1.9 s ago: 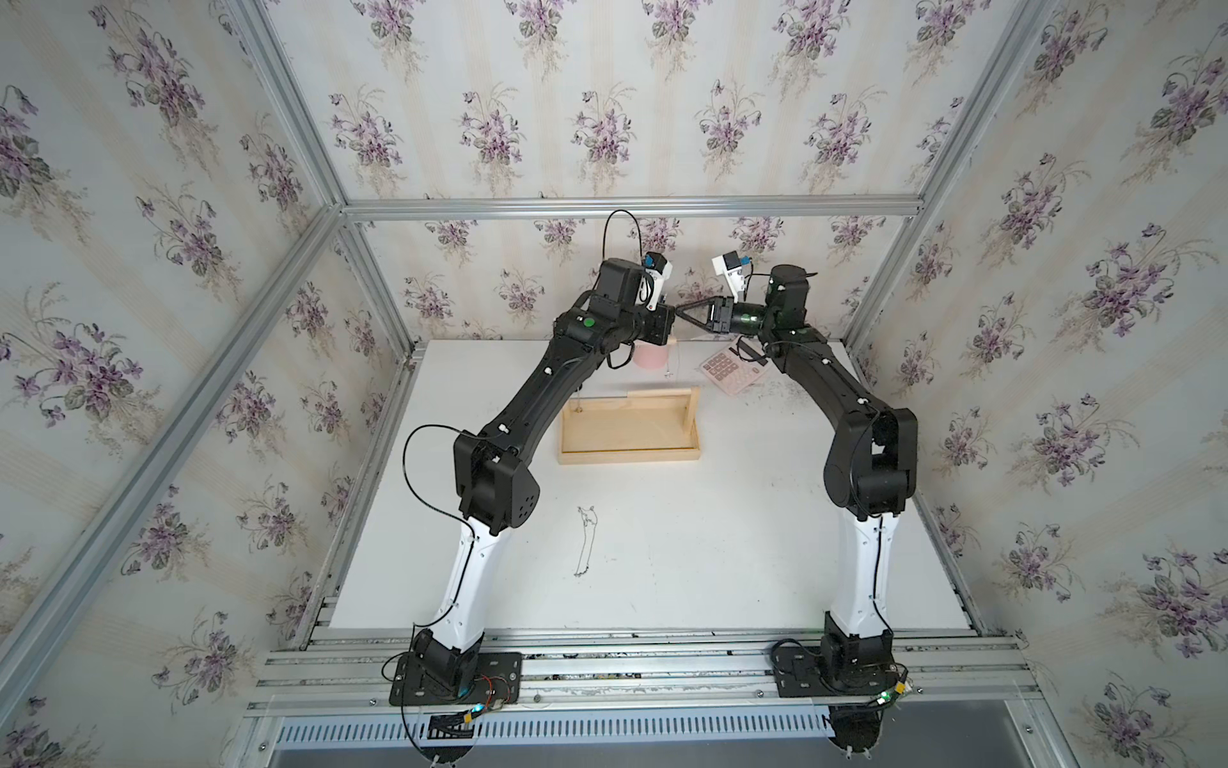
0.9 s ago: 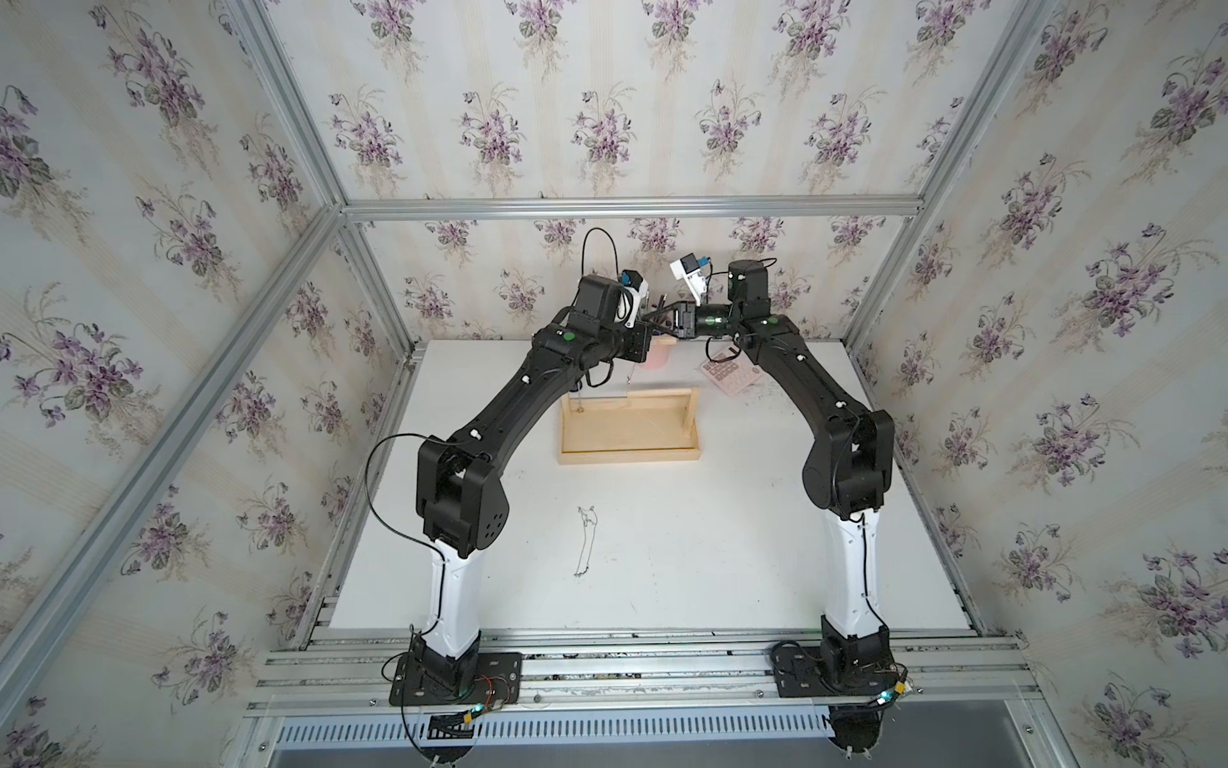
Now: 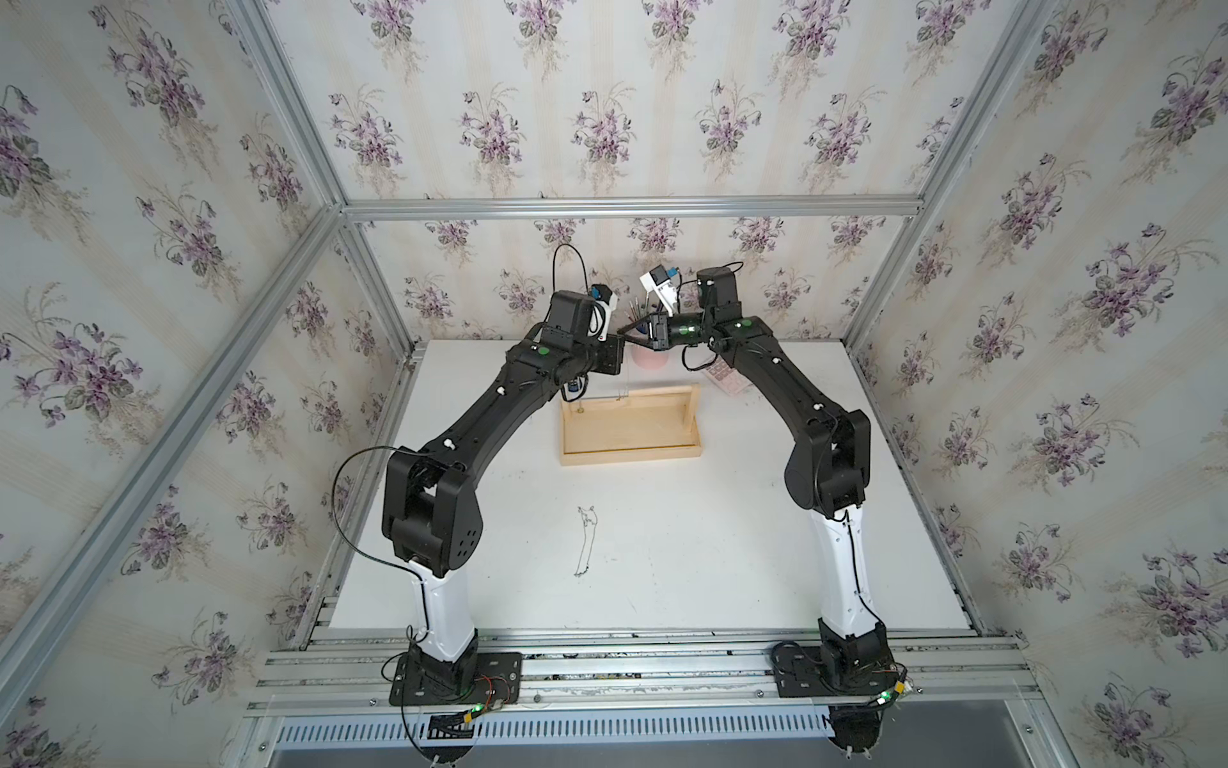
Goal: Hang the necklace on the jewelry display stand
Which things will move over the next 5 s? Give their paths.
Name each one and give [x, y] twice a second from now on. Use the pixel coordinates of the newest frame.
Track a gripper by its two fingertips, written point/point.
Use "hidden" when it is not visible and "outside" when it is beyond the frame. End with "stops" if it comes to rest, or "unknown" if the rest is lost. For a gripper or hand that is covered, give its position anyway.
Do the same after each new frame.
robot's left gripper: [622, 349]/[622, 349] [611, 351]/[612, 351] [611, 353]/[616, 354] [595, 352]/[630, 355] [603, 356]/[642, 360] [608, 367]/[646, 368] [606, 368]/[644, 368] [594, 355]/[636, 356] [571, 368]/[616, 368] [559, 373]/[599, 370] [570, 361]/[586, 359]

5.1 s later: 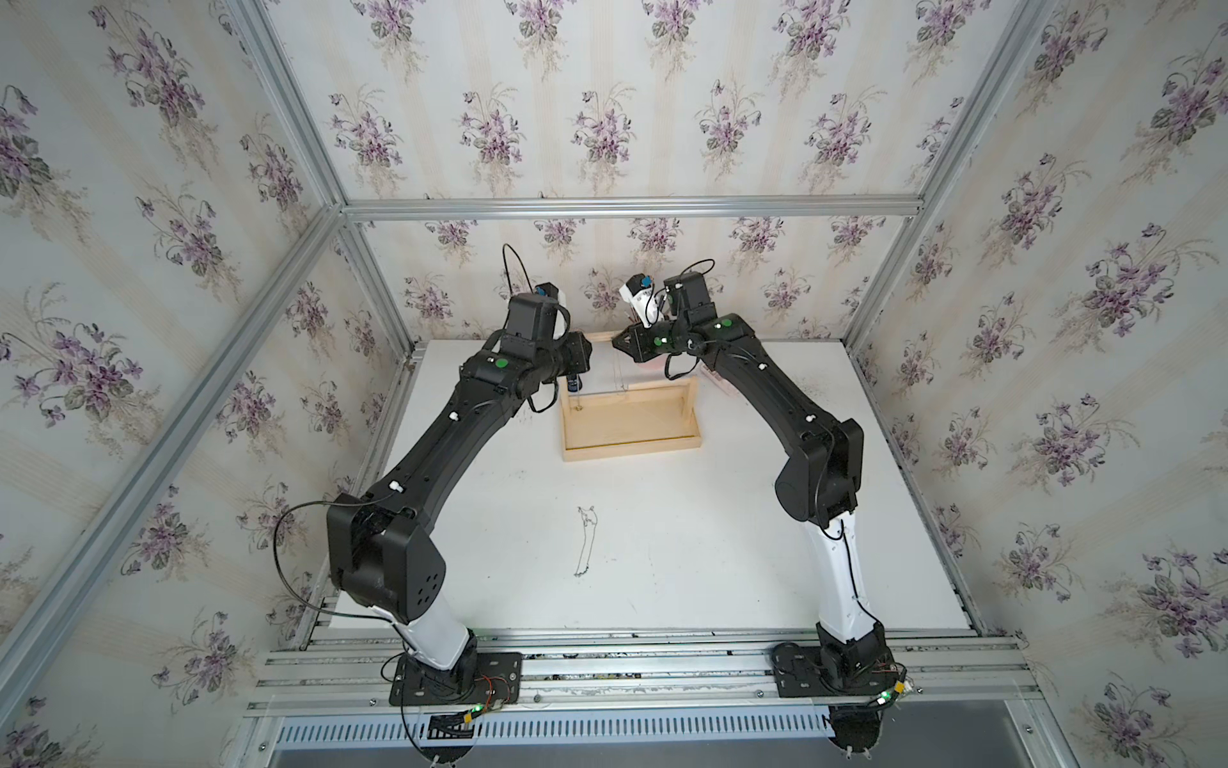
robot's left gripper: [575, 349]/[591, 347] [597, 329]/[608, 325] [607, 329]/[619, 325] [612, 328]/[624, 324] [610, 328]/[621, 323] [608, 324]/[618, 317] [618, 321]/[626, 315] [615, 328]/[624, 322] [608, 331]/[617, 325] [592, 340]/[613, 331] [579, 363]/[605, 361]

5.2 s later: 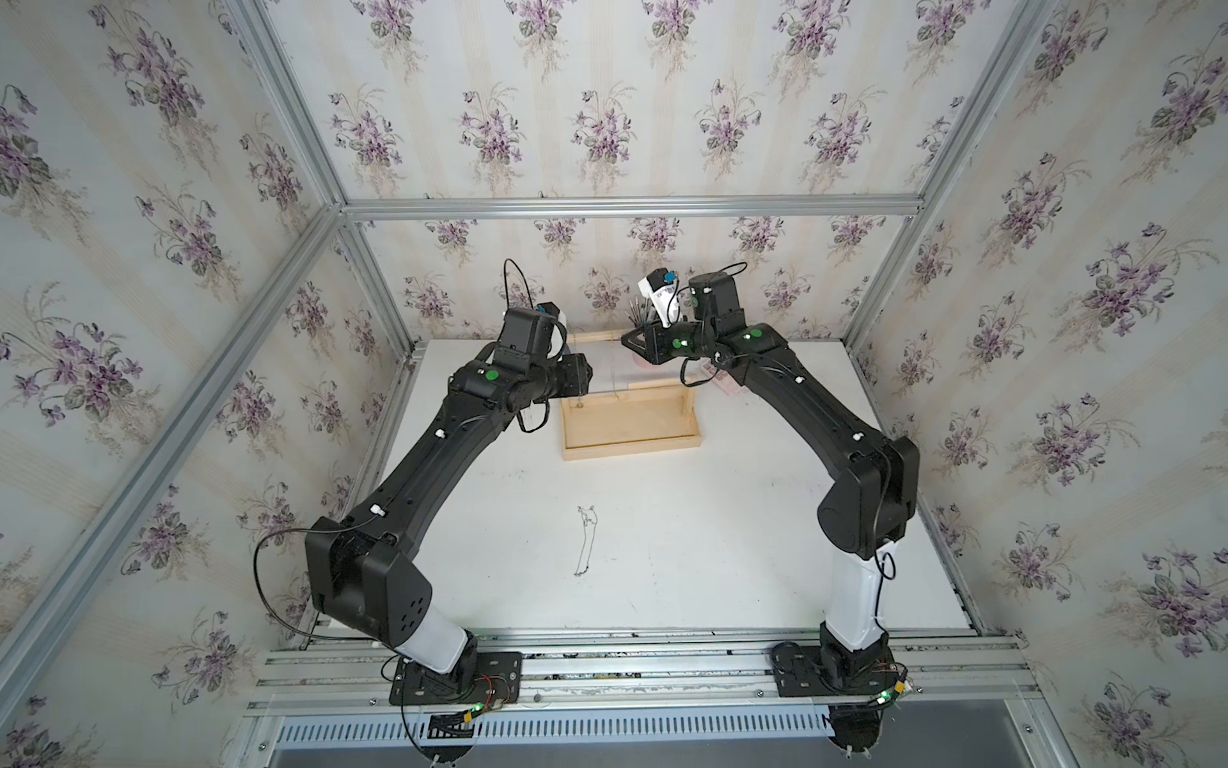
thin chain necklace: [585, 540] [585, 540] [585, 540] [585, 540] [585, 540] [585, 539] [585, 538] [585, 538] [585, 510] [584, 497] [583, 514]
robot's left gripper: [565, 375]/[590, 373] [524, 443]/[556, 436] [496, 485]/[544, 472] [495, 487]/[542, 473] [494, 485]/[542, 470] [491, 485]/[538, 469] [490, 485]/[537, 470] [497, 489]/[541, 473] [535, 479]/[555, 472] [559, 448]/[578, 446] [529, 457]/[553, 452]
robot's right gripper: [621, 342]/[628, 339] [608, 453]/[624, 445] [598, 516]/[607, 511] [590, 519]/[603, 512] [590, 523]/[603, 516] [585, 520]/[595, 513] [590, 515]/[591, 514] [584, 495]/[585, 494] [579, 466]/[580, 465] [581, 455]/[582, 455] [594, 463]/[595, 463]

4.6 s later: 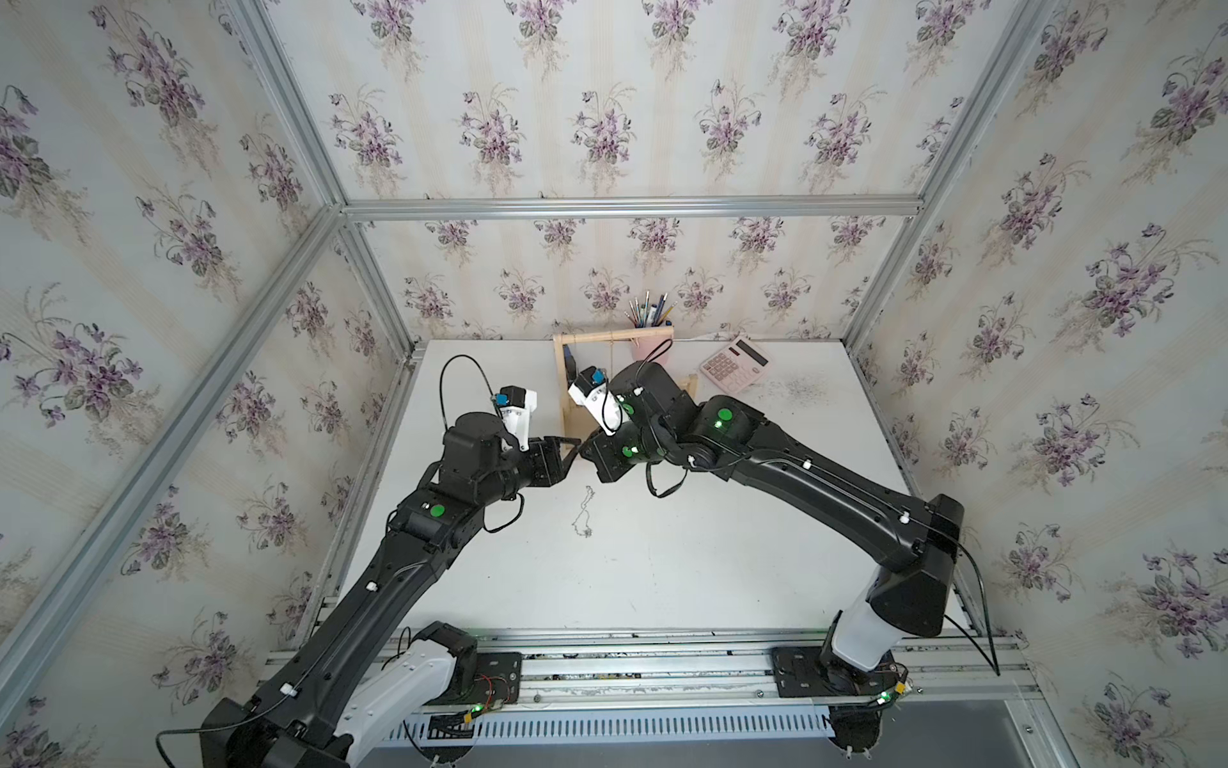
thin chain necklace: [583, 513] [583, 515] [583, 515] [583, 515] hidden hidden hidden hidden [579, 493] [573, 480] [572, 478]
robot's left gripper: [560, 445]/[580, 444] [512, 463]/[537, 455] [499, 467]/[527, 457] [497, 469]/[525, 457] [494, 474]/[522, 462] [492, 477]/[520, 464] [489, 478]/[517, 464] [488, 480]/[515, 467] [515, 466]/[539, 458] [541, 451]/[564, 448] [562, 445]/[585, 448]
robot's right gripper: [581, 452]/[582, 451] [596, 483]/[604, 477] [585, 527]/[597, 518] [581, 535]/[593, 526] [583, 535]/[593, 526] [587, 538]/[595, 530] [589, 537]/[589, 537] [581, 496]/[581, 495] [576, 452]/[576, 452] [580, 429]/[580, 429] [579, 423]/[579, 422]

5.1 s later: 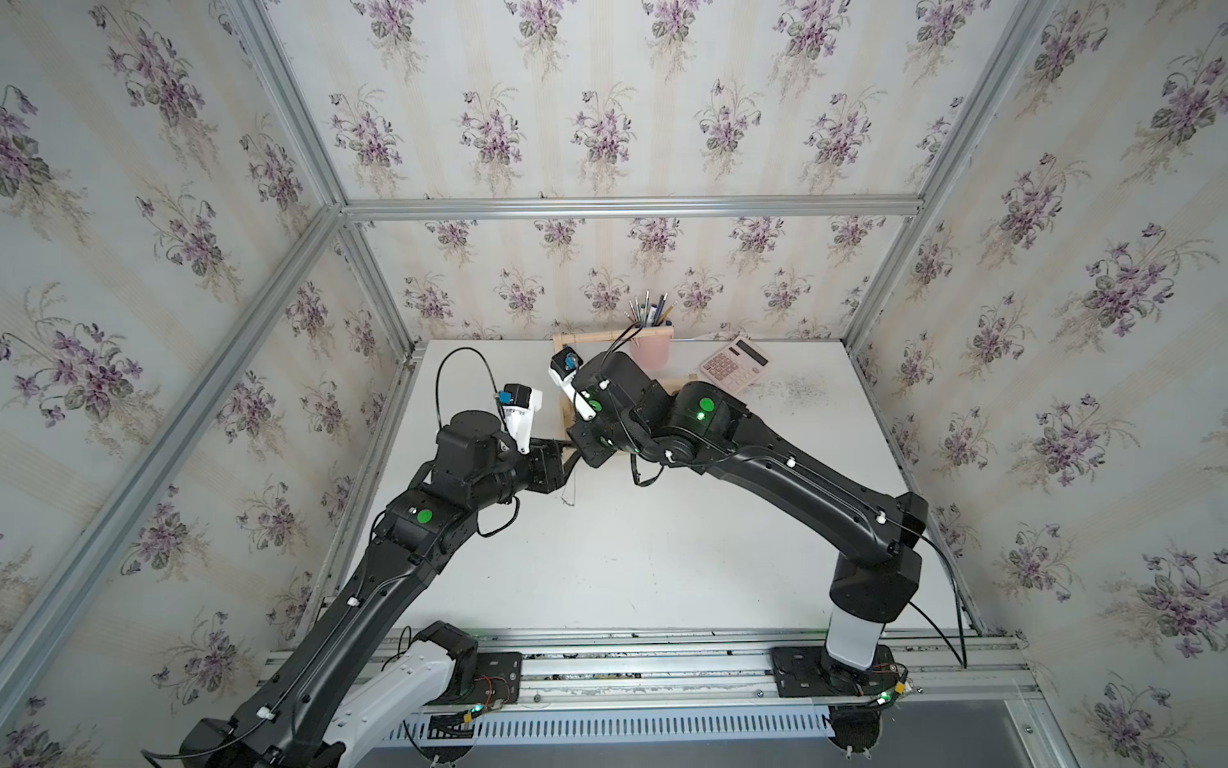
thin chain necklace: [572, 478] [574, 474] [579, 469] [580, 468] [581, 467] [581, 467] [584, 461] [587, 456] [592, 450] [599, 447] [602, 443]
robot's left gripper: [560, 445]/[583, 447] [557, 438]/[581, 440] [558, 439]/[581, 441] [553, 433]/[578, 436] [563, 440]/[586, 443] [563, 440]/[587, 443] [560, 430]/[585, 433] [564, 420]/[589, 422] [576, 406]/[602, 410] [582, 403]/[607, 408] [600, 403]/[609, 405]

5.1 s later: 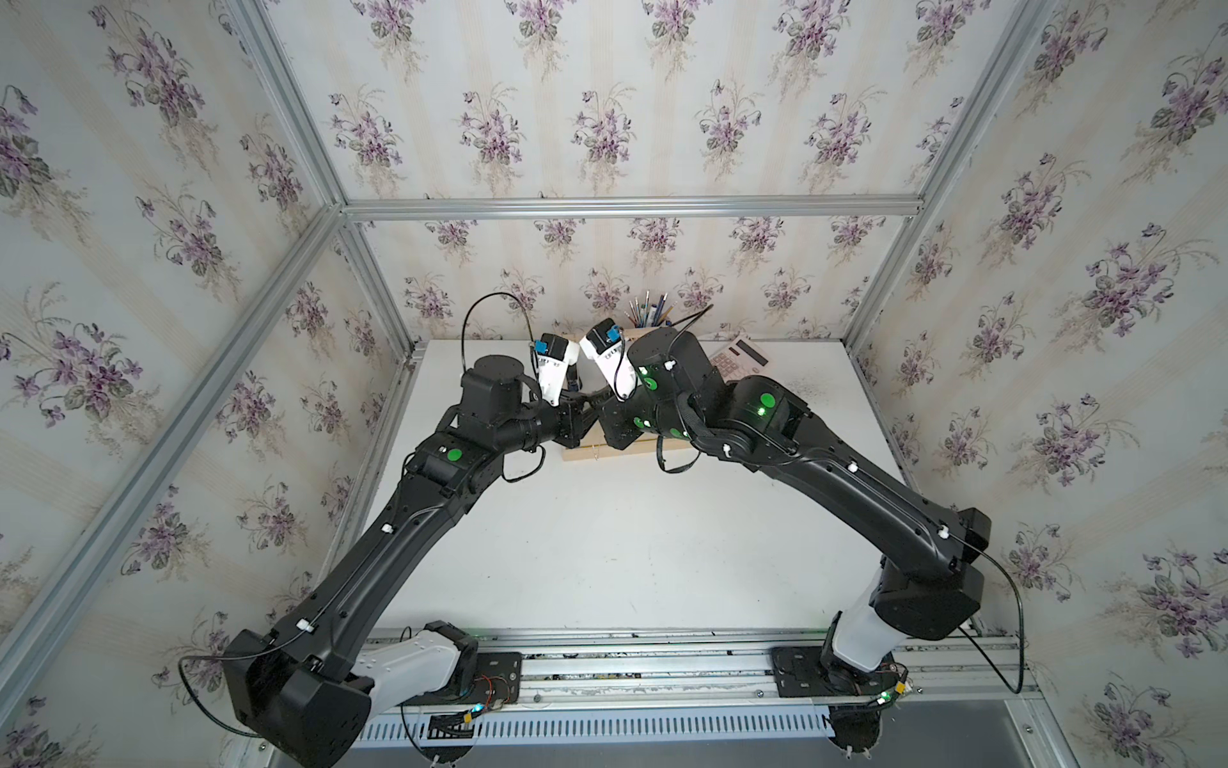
thin chain necklace: [601, 442] [601, 440] [616, 424] [639, 384] [655, 357] [667, 348] [667, 346] [671, 342] [670, 343] [662, 348] [649, 355]
robot's left gripper: [604, 402]/[609, 404] [606, 401]/[607, 401] [616, 383]/[616, 383] [641, 353]/[642, 353] [660, 325]/[660, 325] [668, 319]/[669, 319] [675, 318]/[675, 318] [678, 310]/[679, 310] [677, 310]/[677, 310] [667, 313]/[668, 313] [652, 323]/[653, 323]
robot's right gripper: [590, 402]/[590, 402] [588, 399]/[589, 398] [607, 382]/[608, 381] [644, 347]/[644, 346] [660, 319]/[660, 319] [673, 304]/[674, 304] [677, 300]/[677, 300] [686, 292]/[686, 291] [681, 293]/[681, 292] [667, 298]/[668, 298] [650, 307]/[650, 307]

